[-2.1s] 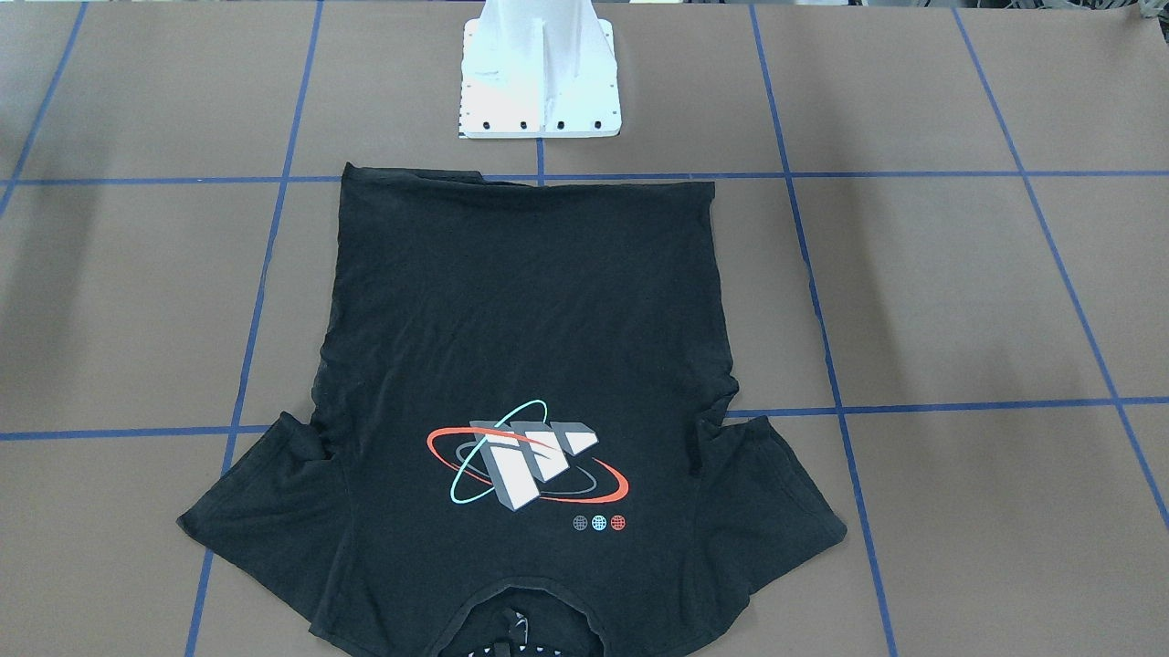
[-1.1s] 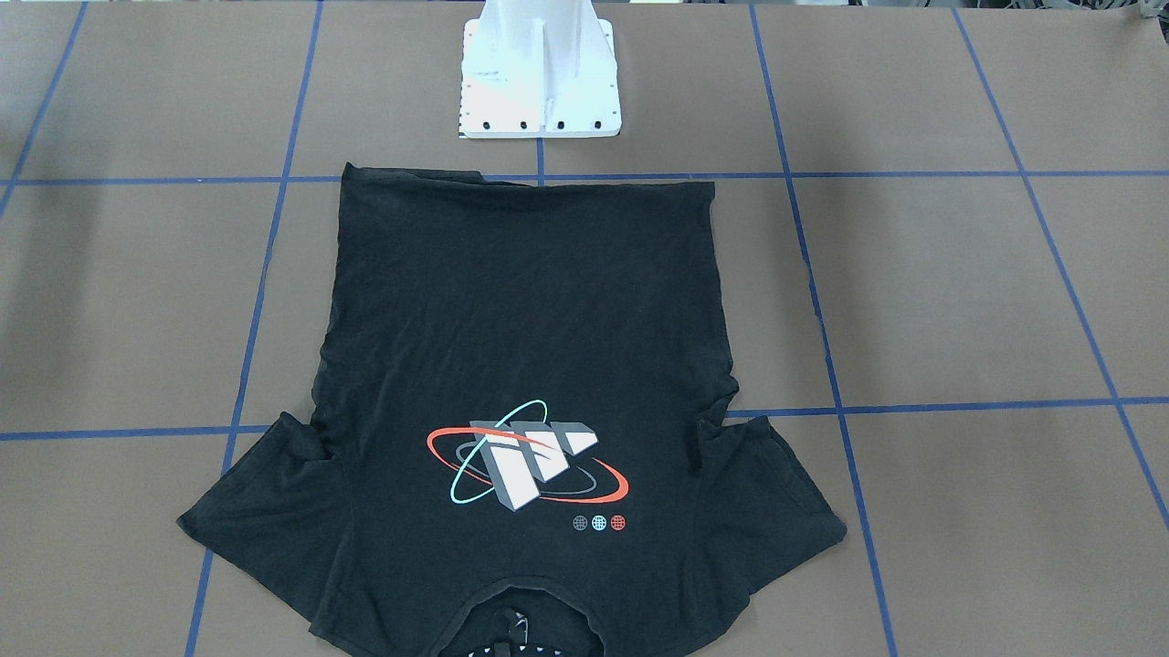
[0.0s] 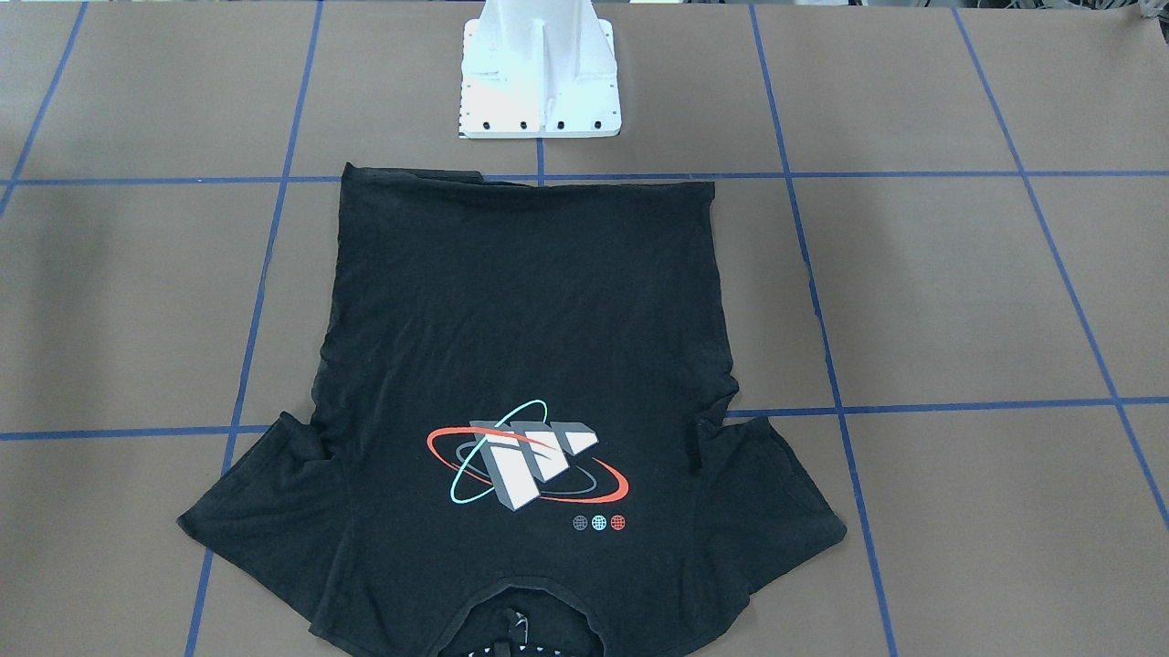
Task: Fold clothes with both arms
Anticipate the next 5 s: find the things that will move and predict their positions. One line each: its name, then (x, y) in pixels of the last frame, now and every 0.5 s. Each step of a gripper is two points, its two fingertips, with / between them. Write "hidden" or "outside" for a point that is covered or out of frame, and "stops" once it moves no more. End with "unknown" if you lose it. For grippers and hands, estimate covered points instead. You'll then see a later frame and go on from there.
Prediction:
robot's left gripper: outside outside outside stops
robot's right gripper: outside outside (126, 496)/(42, 509) (192, 513)/(117, 523) (207, 520)/(157, 526) (196, 523)/(176, 525) (187, 522)/(176, 523) (185, 524)/(184, 524) (228, 522)/(228, 522) (347, 505)/(347, 505) (402, 504)/(402, 504)

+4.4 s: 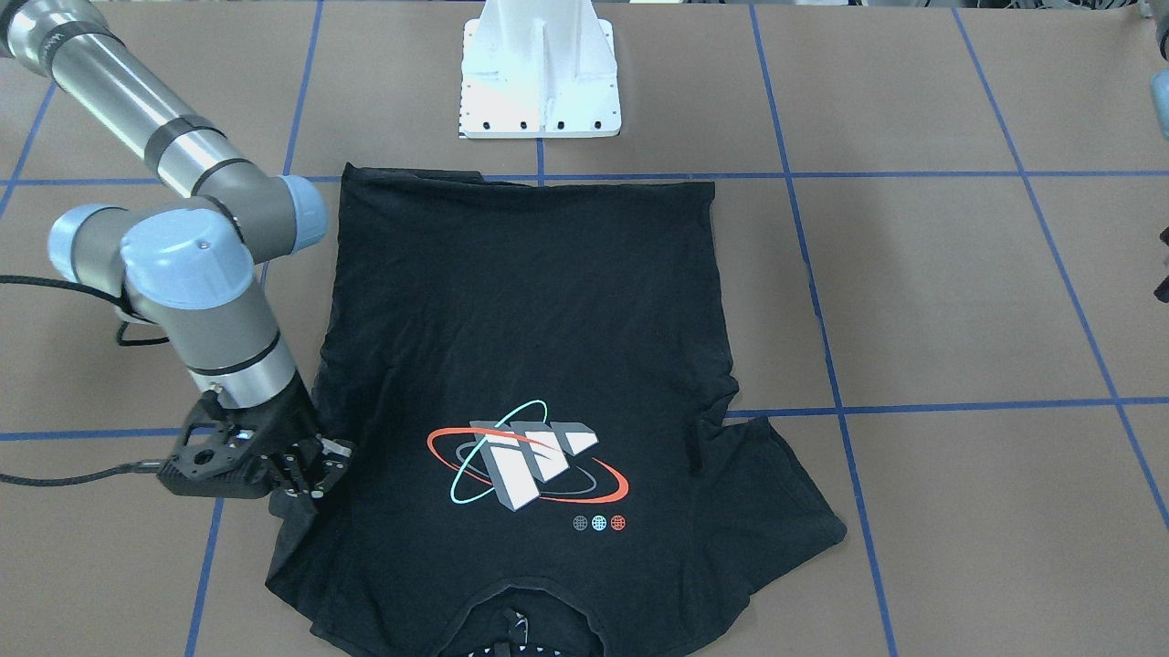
robot's left gripper: outside/(1163, 304) outside/(1163, 304) outside/(1162, 305) outside/(1130, 314) (1150, 411)/(1059, 383) (1039, 497)/(959, 479) (930, 526)/(856, 511) (885, 536)/(824, 525) (860, 547)/(815, 541) (855, 547)/(815, 542) (848, 541)/(810, 535)
robot's right gripper: (317, 506)/(317, 506) (397, 505)/(397, 505) (413, 500)/(408, 500) (434, 496)/(371, 490) (305, 462)/(220, 463) (104, 429)/(7, 444) outside outside stops

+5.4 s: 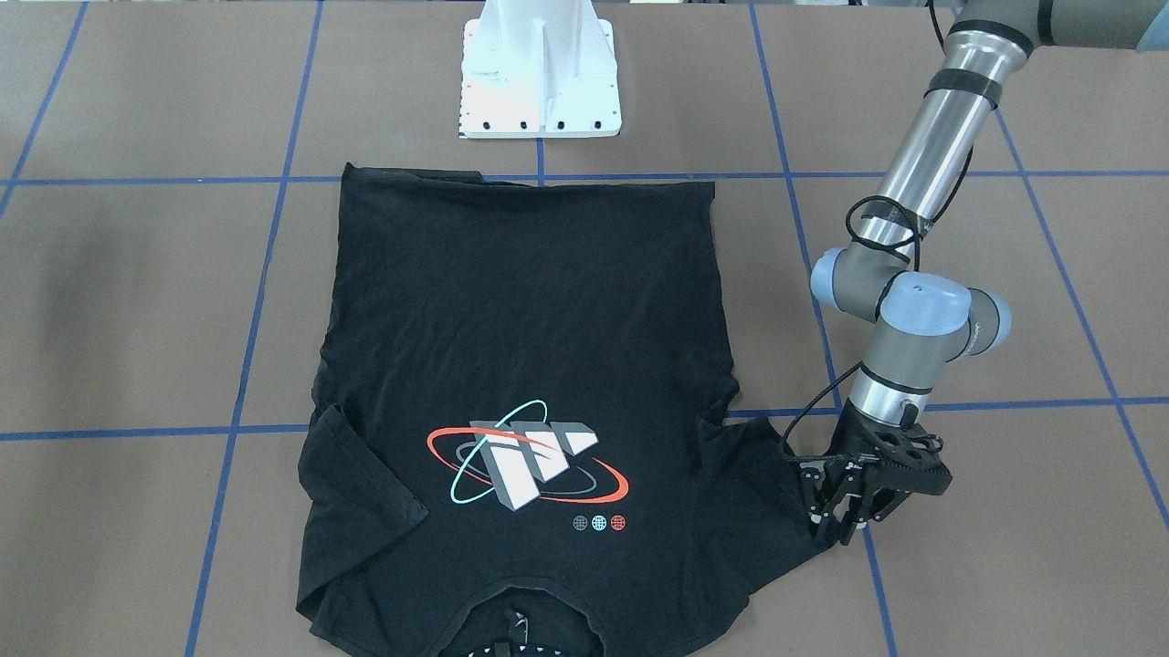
robot's left gripper: (842, 539)/(810, 534) (822, 538)/(822, 538) (797, 533)/(796, 533) (719, 510)/(719, 511) (654, 512)/(654, 512) (652, 517)/(638, 520) (681, 478)/(616, 477) (740, 358)/(663, 343) (767, 247)/(696, 225) (767, 217)/(706, 196) (749, 193)/(696, 179)
robot's right gripper: outside outside outside outside outside outside outside (48, 339)/outside (188, 230)/(112, 236) (269, 176)/(200, 176) (302, 168)/(237, 167)

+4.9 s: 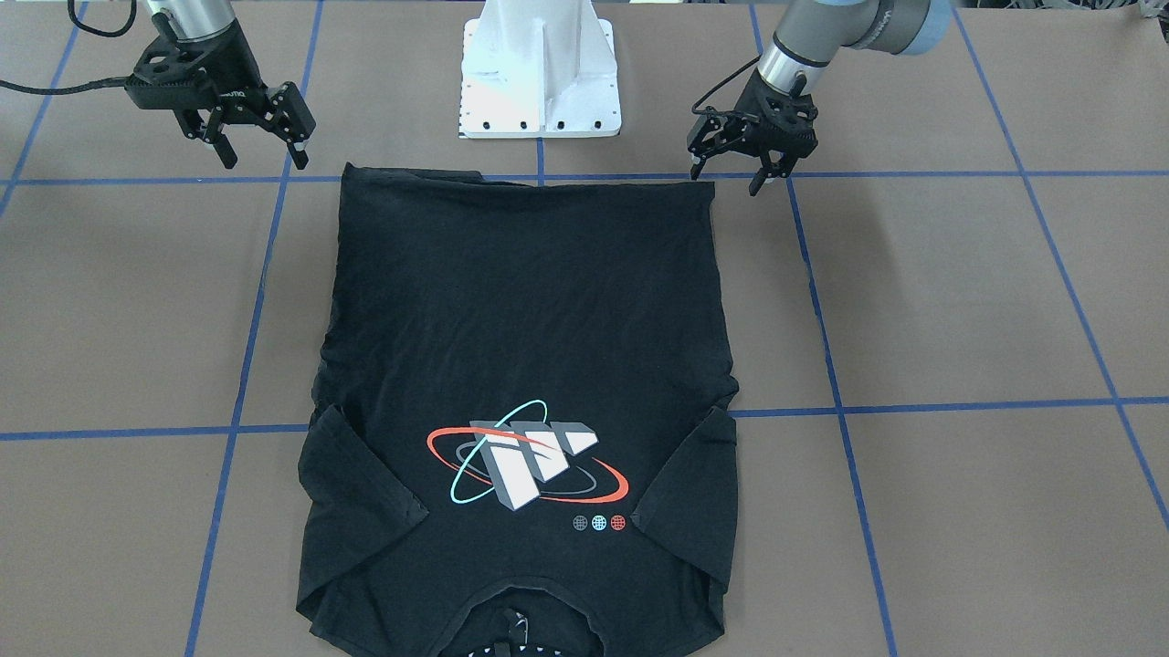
robot's left gripper: (752, 195)/(698, 179) (730, 199)/(689, 189) (725, 205)/(688, 194) (720, 202)/(688, 192) (713, 195)/(683, 185) (708, 191)/(685, 183) (702, 187)/(686, 181) (693, 182)/(692, 182) stops
robot's right gripper: (302, 168)/(236, 167) (306, 168)/(240, 167) (305, 169)/(240, 168) (305, 170)/(239, 169) (304, 172)/(238, 171) (303, 172)/(238, 172) (304, 173)/(238, 172) (307, 171)/(241, 171) (322, 188)/(262, 193) (331, 188)/(279, 189) (347, 175)/(304, 176)

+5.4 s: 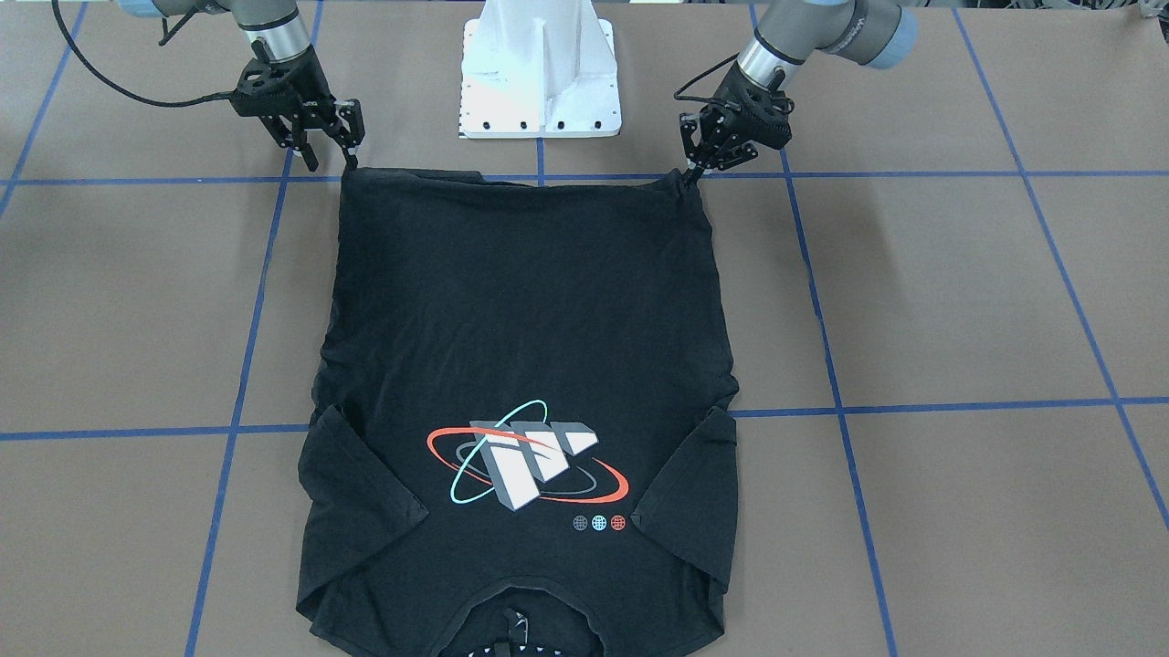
black T-shirt: (522, 420) (522, 420) (522, 420) (522, 420) (522, 420) (522, 420) (526, 378) (531, 332) (534, 292) (535, 281) (537, 334)
robot's left gripper: (689, 183)/(688, 183) (688, 182)/(688, 182) (688, 182)/(688, 182) (689, 182)/(688, 182) (689, 182)/(688, 182) (689, 178)/(688, 178) (693, 138)/(693, 138) (700, 88)/(699, 87) (707, 15)/(706, 14) (702, 49)/(701, 49) (726, 181)/(726, 180)
robot's right gripper: (354, 170)/(317, 171) (359, 169)/(327, 170) (371, 172)/(348, 172) (362, 175)/(344, 175) (356, 176)/(345, 176) (346, 178)/(346, 178) (334, 168)/(334, 168) (329, 91)/(328, 91) outside (342, 55)/(342, 55) (334, 182)/(333, 182)

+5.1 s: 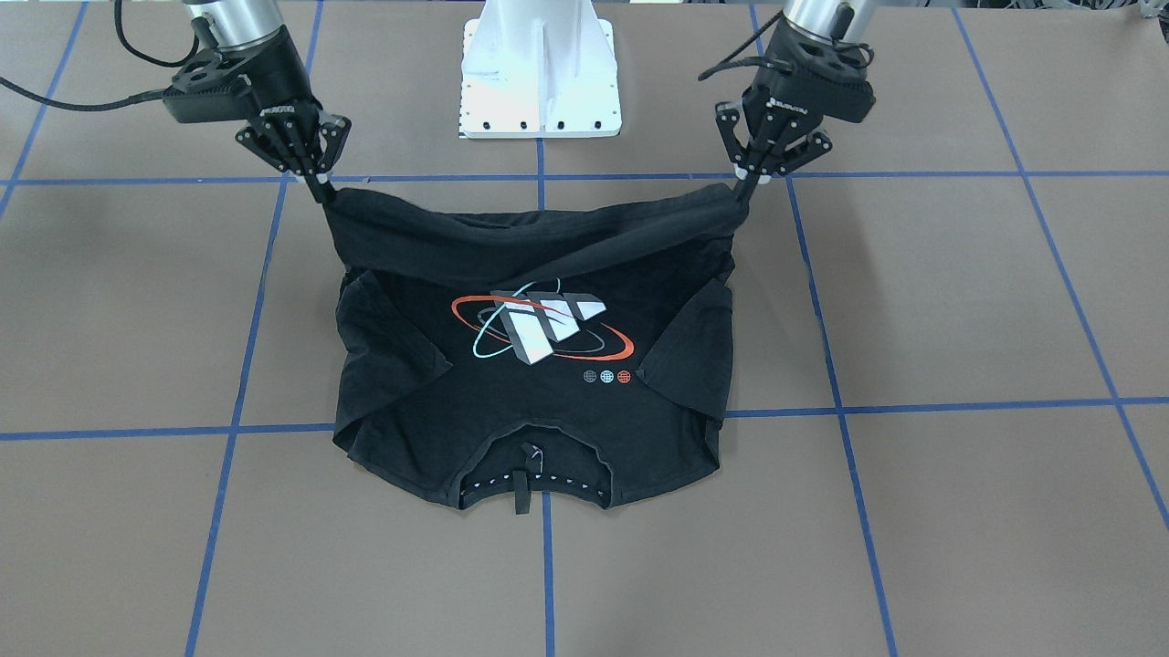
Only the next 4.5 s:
black T-shirt: (537, 343) (535, 353) (533, 362) (532, 372) (535, 378) (537, 384) stops
robot's left gripper: (737, 197)/(737, 196) (750, 261)/(749, 261) (739, 356)/(738, 356) (741, 419)/(741, 419) (757, 440)/(756, 440) (767, 458)/(767, 458) (765, 466)/(762, 466) (778, 456)/(735, 448) (817, 371)/(748, 346) (803, 308)/(747, 281)
robot's right gripper: (329, 198)/(328, 198) (310, 251)/(309, 251) (303, 323)/(302, 323) (285, 377)/(285, 377) (267, 398)/(266, 398) (270, 414)/(269, 414) (279, 423)/(279, 423) (305, 427)/(268, 418) (301, 401)/(225, 392) (293, 386)/(216, 379)

